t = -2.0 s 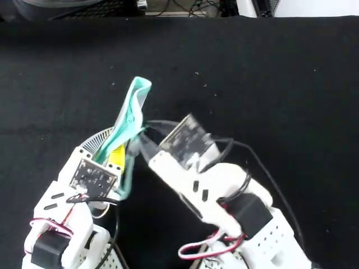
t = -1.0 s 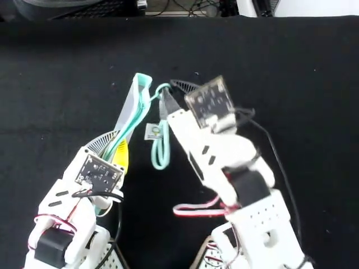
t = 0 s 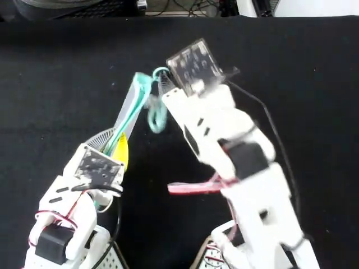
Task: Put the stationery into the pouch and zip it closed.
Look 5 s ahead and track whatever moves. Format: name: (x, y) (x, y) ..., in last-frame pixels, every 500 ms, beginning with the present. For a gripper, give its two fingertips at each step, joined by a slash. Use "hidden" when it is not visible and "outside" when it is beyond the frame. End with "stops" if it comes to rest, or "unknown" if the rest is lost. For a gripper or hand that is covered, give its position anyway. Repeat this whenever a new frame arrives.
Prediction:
teal zipper pouch: (120, 132) (127, 112) (125, 112) (123, 113) (124, 113) (124, 113) (124, 113) (124, 113) (122, 113) (119, 114) (117, 114)
left gripper: (117, 128)/(123, 132) (122, 111)/(130, 115) (120, 112)/(127, 116) (118, 113)/(123, 116) (117, 113)/(123, 117) (117, 113)/(123, 117) (117, 113)/(123, 117) (117, 113)/(123, 117) (116, 113)/(121, 116) (112, 113)/(118, 116) (107, 114)/(113, 116)
right gripper: (162, 72)/(168, 68) (144, 97)/(153, 90) (132, 99)/(139, 94) (120, 102)/(126, 97) (138, 85)/(145, 80) (144, 76)/(152, 72) (142, 81)/(149, 76) (128, 79)/(142, 69) (122, 75)/(133, 67) (120, 80)/(128, 74) (118, 87)/(124, 82)

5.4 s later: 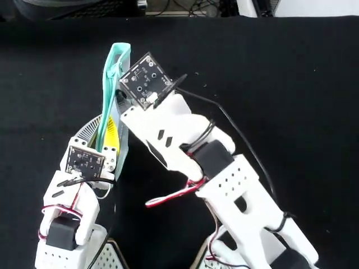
teal zipper pouch: (114, 114) (113, 115) (114, 115) (119, 117) (113, 129) (117, 129) (118, 127) (119, 124) stops
left gripper: (104, 114)/(110, 116) (102, 114)/(109, 116) (104, 119)/(112, 121) (111, 130)/(121, 133) (99, 134)/(110, 138) (104, 130)/(118, 135) (106, 128)/(115, 132) (108, 124)/(116, 129) stops
right gripper: (116, 92)/(121, 89) (113, 91)/(117, 86) (115, 98)/(121, 92) (127, 119)/(137, 109) (122, 126)/(130, 115) (123, 126)/(131, 115) (128, 121)/(136, 111) (133, 132)/(150, 108) (131, 126)/(147, 104) (128, 113)/(137, 100) (129, 109)/(135, 101)

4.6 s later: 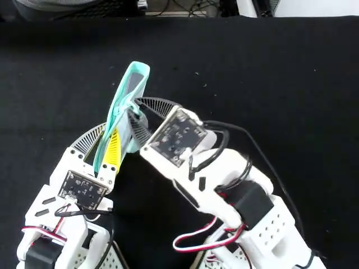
teal zipper pouch: (119, 123) (119, 123) (117, 123) (120, 123) (120, 123) (122, 121) (125, 119) (121, 119) (108, 121) (96, 123) (77, 126)
left gripper: (108, 123)/(117, 128) (108, 122)/(117, 127) (106, 122)/(114, 126) (111, 122)/(118, 127) (111, 122)/(118, 127) (113, 122)/(120, 127) (115, 122)/(122, 126) (109, 121)/(116, 125) (91, 120)/(100, 123) (73, 119)/(83, 120) (63, 116)/(73, 117)
right gripper: (127, 110)/(135, 99) (129, 109)/(135, 102) (123, 107)/(130, 99) (137, 93)/(145, 82) (137, 85)/(144, 73) (147, 71)/(154, 63) (158, 58)/(163, 53) (171, 63)/(177, 59) (190, 94)/(195, 91) (208, 126)/(213, 124) (216, 143)/(220, 141)

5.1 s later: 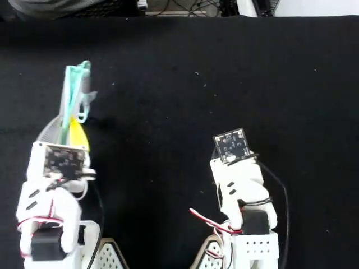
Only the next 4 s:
teal zipper pouch: (73, 127) (116, 142) (141, 151) (149, 163) (156, 176) (159, 181) stops
left gripper: (62, 115)/(71, 117) (137, 123)/(145, 127) (165, 116)/(178, 119) (135, 127)/(145, 129) (105, 139)/(111, 139) (85, 149)/(90, 149) (84, 155)/(88, 156) (85, 158)/(89, 158) (83, 158)/(87, 159)
right gripper: (217, 146)/(221, 144) (217, 146)/(221, 144) (223, 146)/(227, 144) (220, 146)/(225, 144) (218, 146)/(222, 144) (215, 152)/(220, 150) (223, 156)/(227, 155) (231, 157)/(235, 156) (235, 157)/(240, 156)

